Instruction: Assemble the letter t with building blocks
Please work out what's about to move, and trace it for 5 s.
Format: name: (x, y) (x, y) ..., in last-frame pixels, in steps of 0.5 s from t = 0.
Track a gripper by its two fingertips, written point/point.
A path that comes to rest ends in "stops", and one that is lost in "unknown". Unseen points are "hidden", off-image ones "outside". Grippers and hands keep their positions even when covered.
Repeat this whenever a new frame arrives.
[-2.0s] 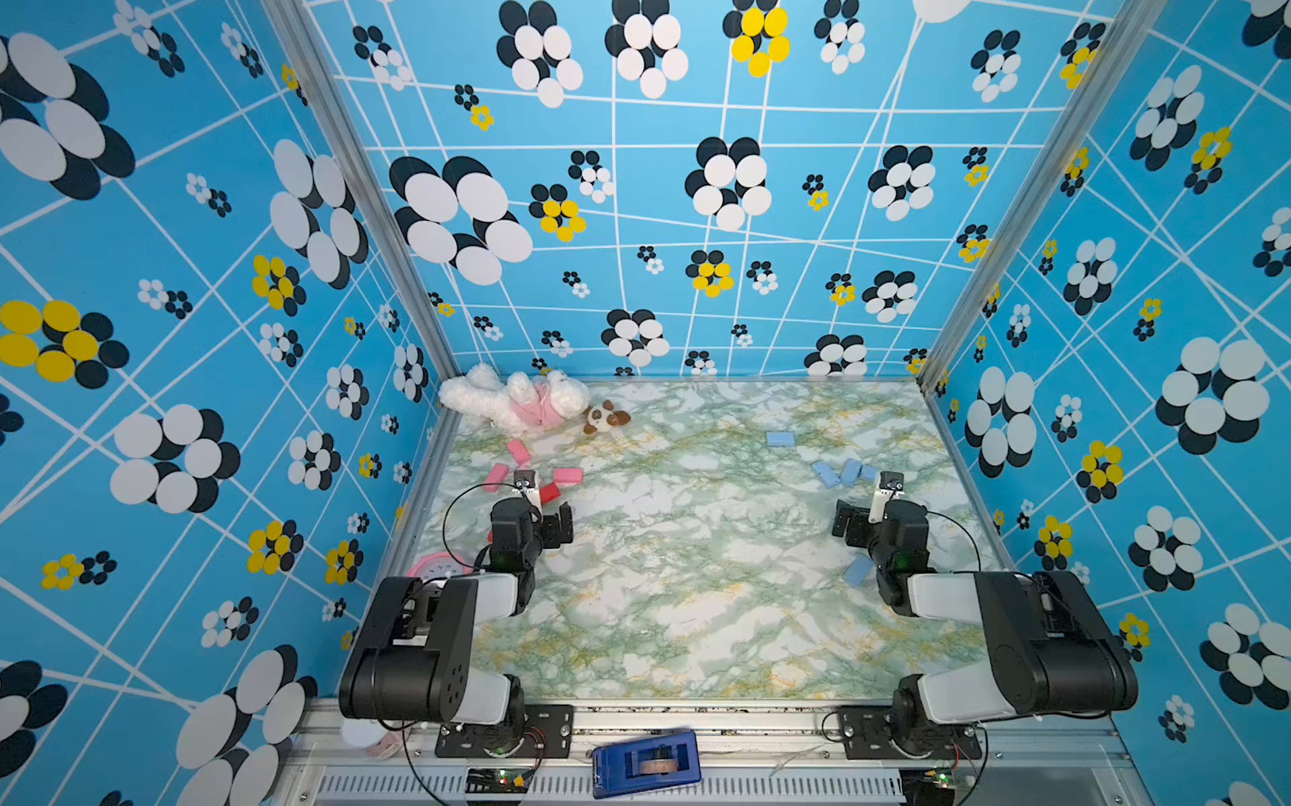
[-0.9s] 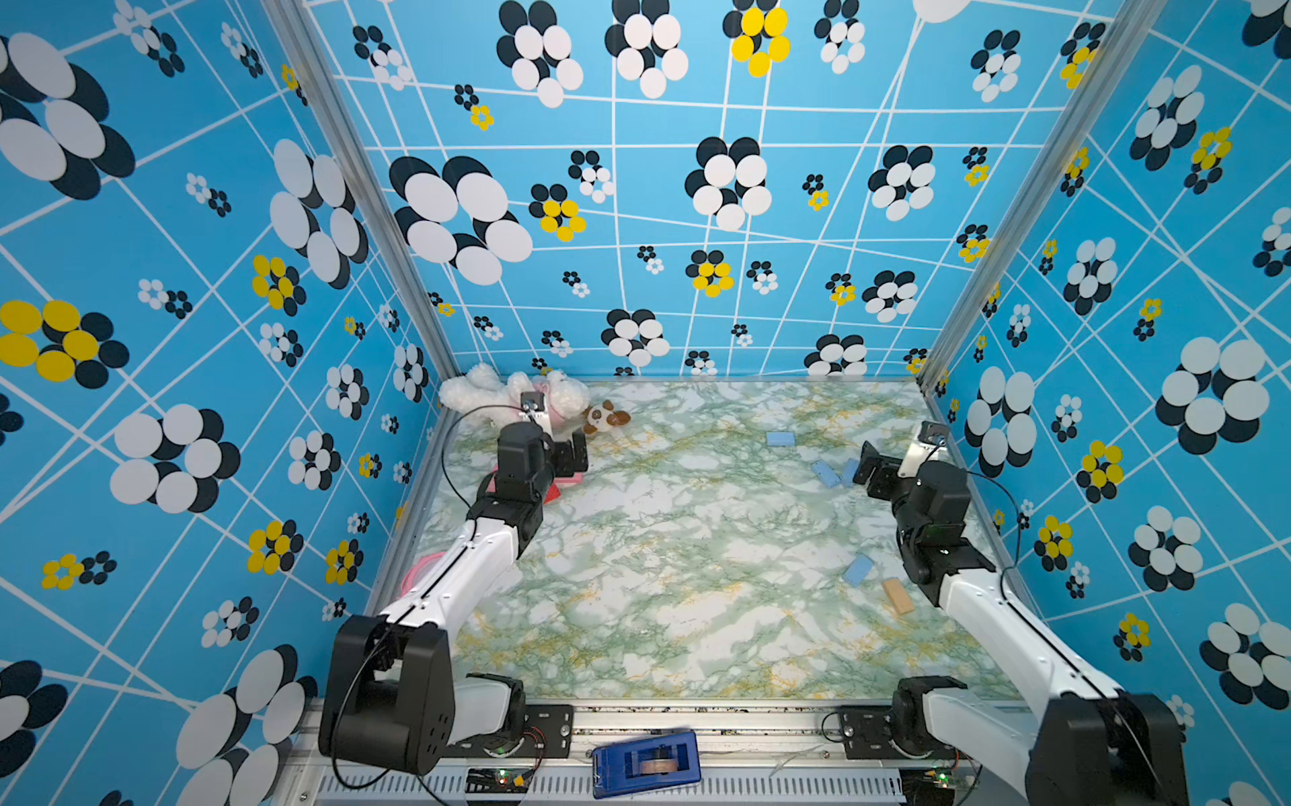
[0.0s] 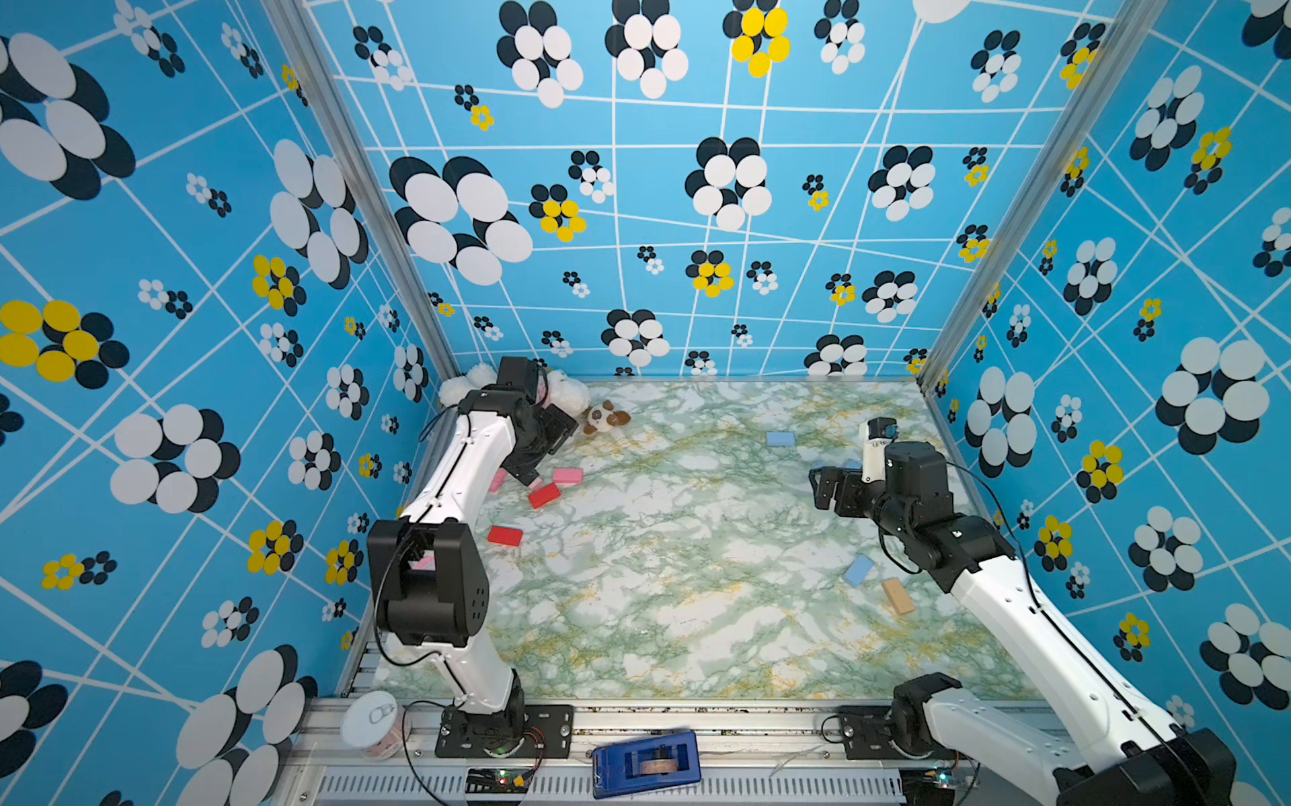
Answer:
pink block: (567, 476) (567, 476) (567, 476) (567, 476) (567, 476) (567, 476) (570, 480) (581, 489) (611, 486) (621, 491) (621, 494)
robot's left gripper: (538, 472)/(569, 434) (538, 488)/(563, 454) (534, 487)/(556, 454) (555, 489)/(576, 457) (562, 487)/(580, 458) (565, 488)/(580, 465) (566, 486)/(574, 475) (581, 493)/(594, 486) (607, 486)/(621, 486) (618, 490)/(633, 490) (615, 496)/(629, 495)
robot's right gripper: (811, 474)/(863, 477) (791, 485)/(841, 484) (788, 486)/(838, 485) (787, 494)/(836, 493) (788, 497)/(837, 496) stops

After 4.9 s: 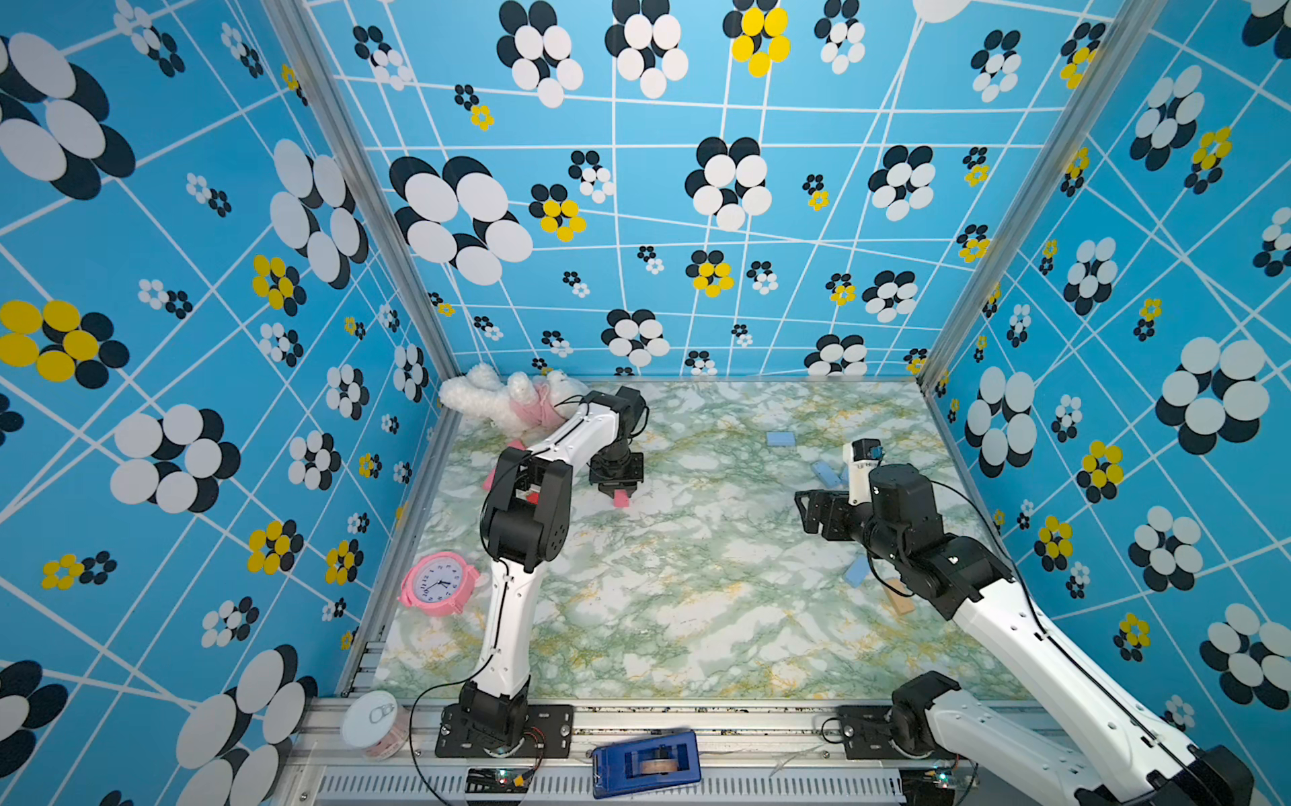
robot's left gripper: (616, 495)/(630, 495) (608, 496)/(636, 494) (562, 459)/(598, 439) (545, 495)/(560, 462) (536, 510)/(544, 477) (537, 511)/(544, 480) (540, 508)/(547, 480) (539, 509)/(545, 486) (540, 506)/(546, 489) (542, 508)/(547, 495) (542, 493)/(550, 480)

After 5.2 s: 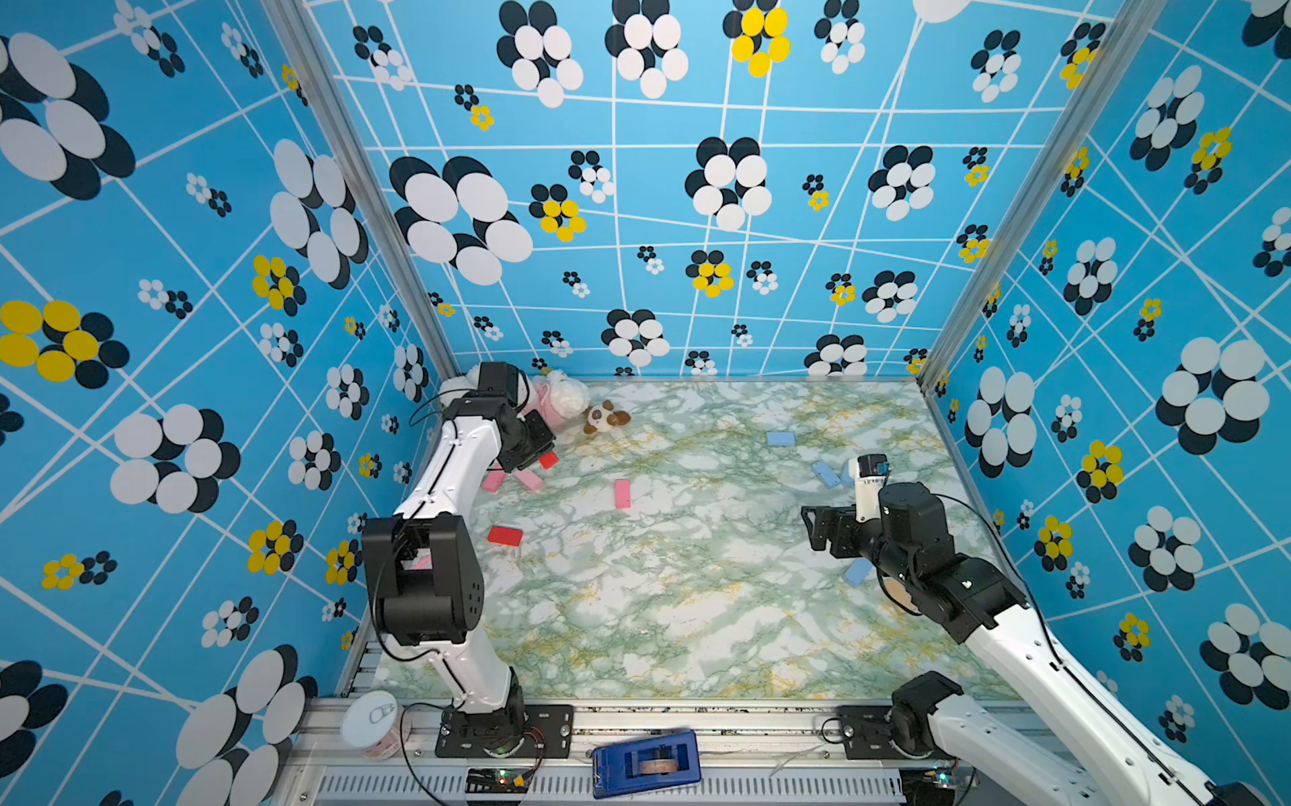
robot's left gripper: (538, 455)/(551, 446) (546, 426)/(562, 427) (572, 451)/(583, 462) (588, 482)/(591, 496) (599, 497)/(601, 511) stops

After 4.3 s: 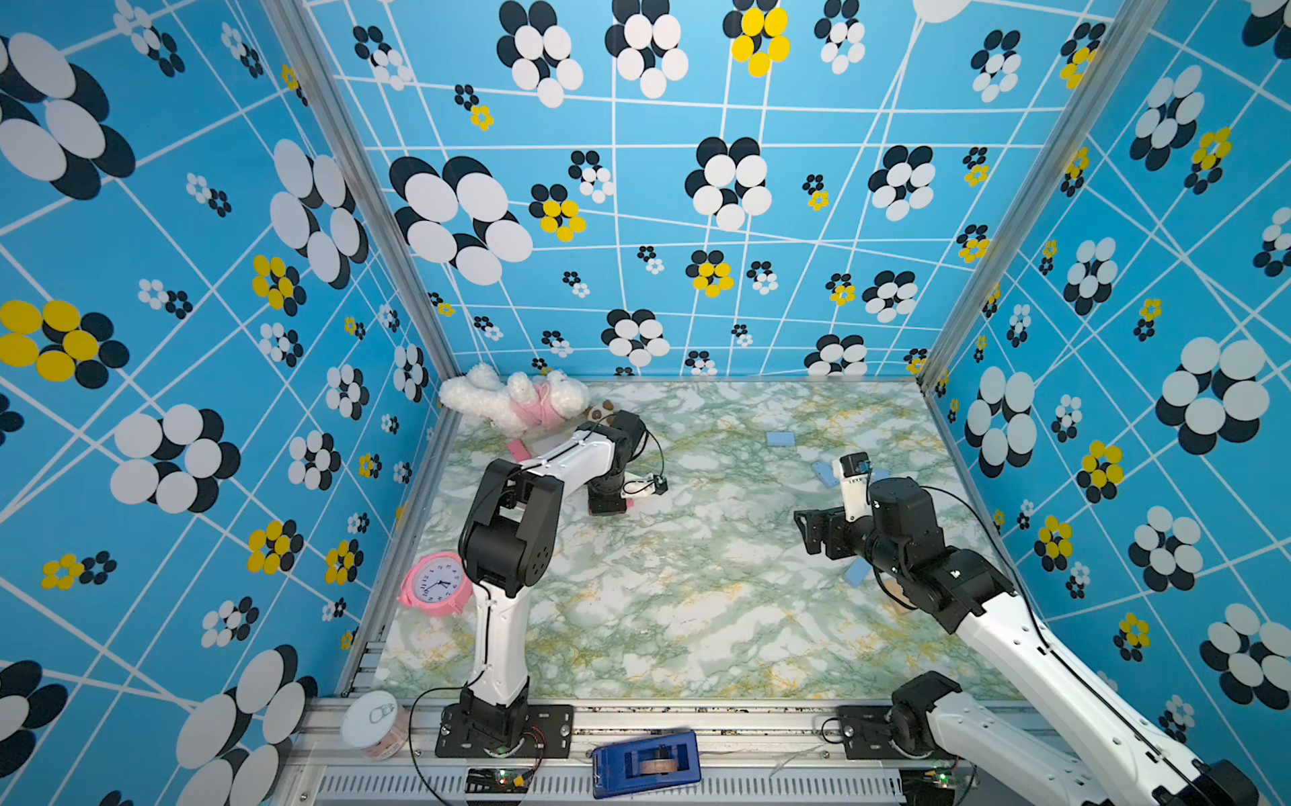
red block: hidden hidden hidden (504, 536) (504, 536) (504, 536) (504, 536) (504, 536) (504, 536) (511, 520) (519, 501)
robot's left gripper: (605, 500)/(607, 514) (606, 496)/(608, 514) (605, 483)/(613, 523) (602, 454)/(617, 503) (522, 367)/(582, 404) (487, 452)/(550, 452) (485, 541)/(523, 507) (498, 551)/(523, 514) (493, 556)/(515, 522) (499, 553)/(516, 528) (504, 546)/(513, 533)

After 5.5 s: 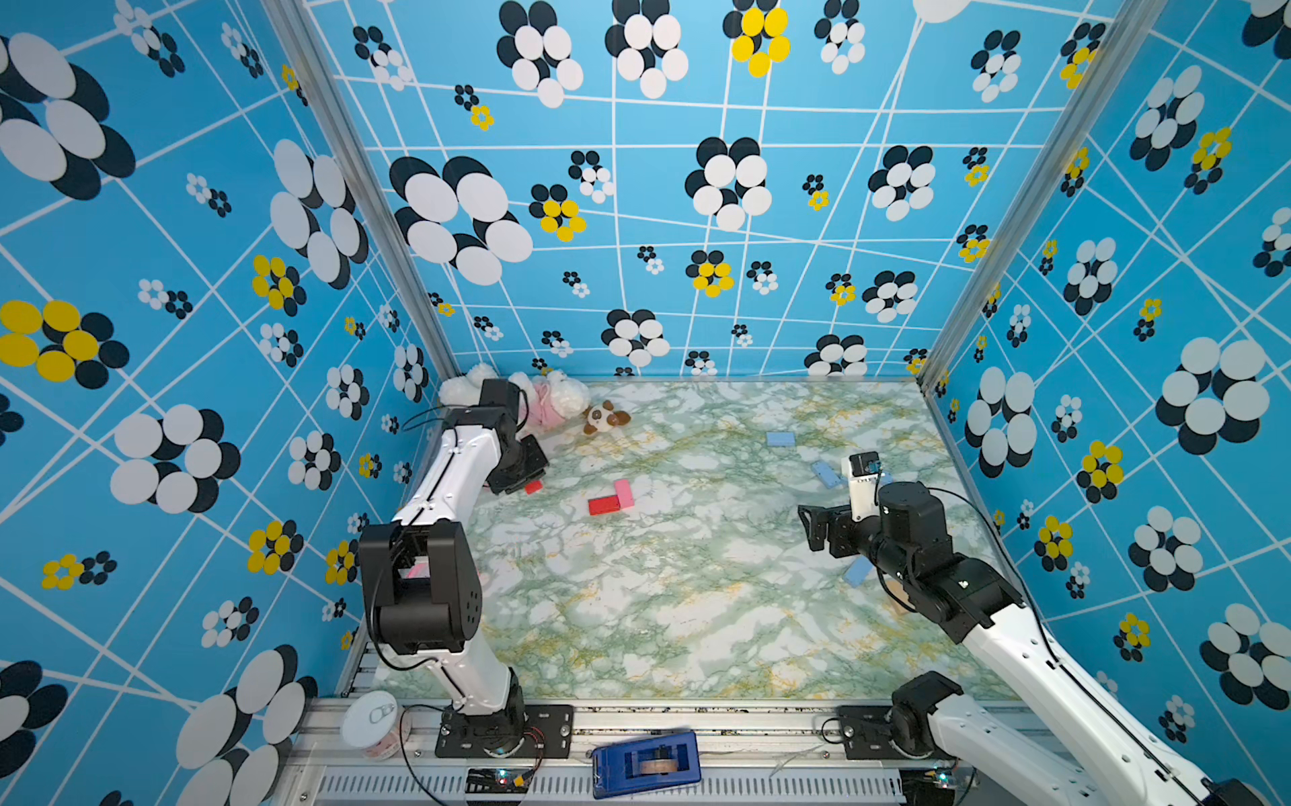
robot's left gripper: (525, 483)/(538, 476) (643, 456)/(655, 464) (648, 466)/(656, 478) (647, 480)/(654, 492) (641, 483)/(646, 495) (640, 487)/(646, 499) (641, 490)/(646, 502) (637, 489)/(644, 505) stops

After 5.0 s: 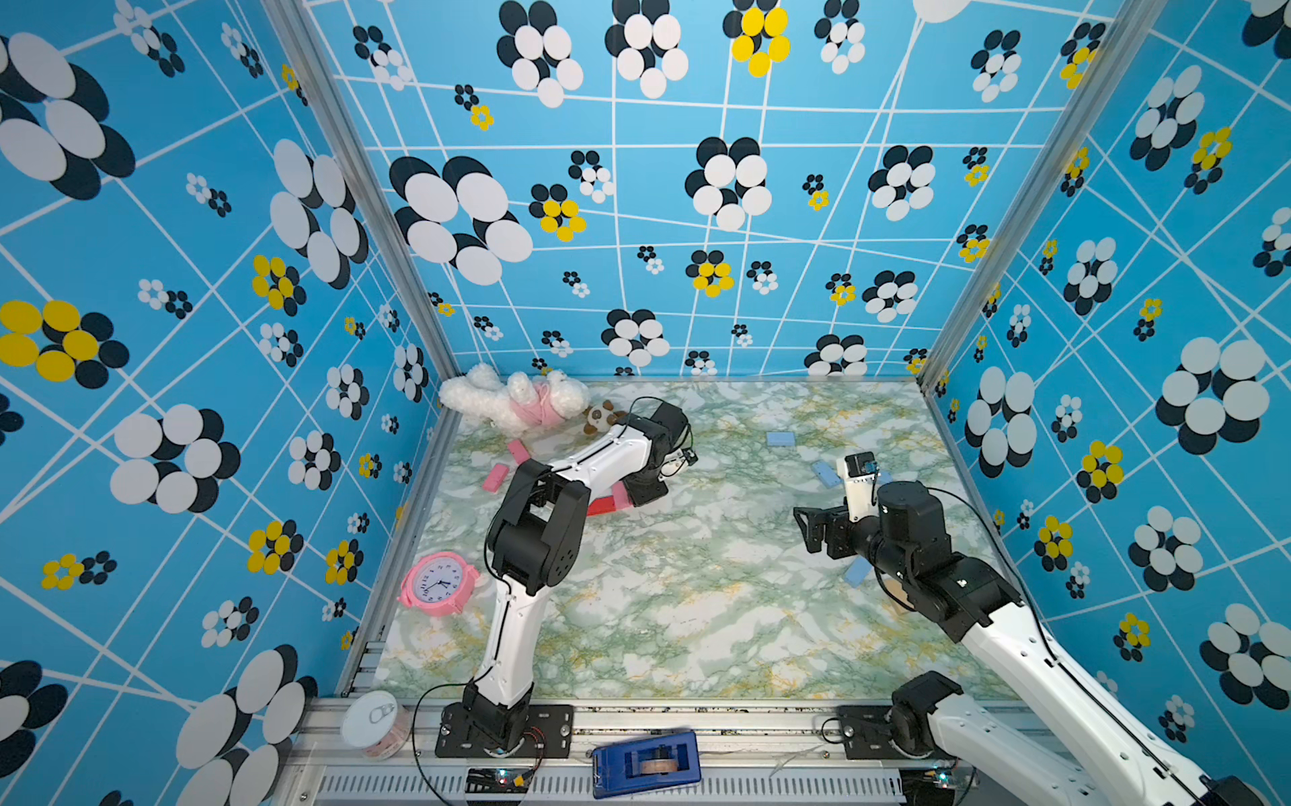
robot's left gripper: (634, 481)/(643, 500) (604, 396)/(626, 409) (514, 367)/(562, 369) (471, 400)/(524, 393) (484, 449)/(527, 436) (514, 475)/(544, 460) (515, 479)/(541, 466) (514, 481)/(538, 469) (517, 484)/(538, 474) (520, 487)/(535, 480) (535, 493)/(550, 488)

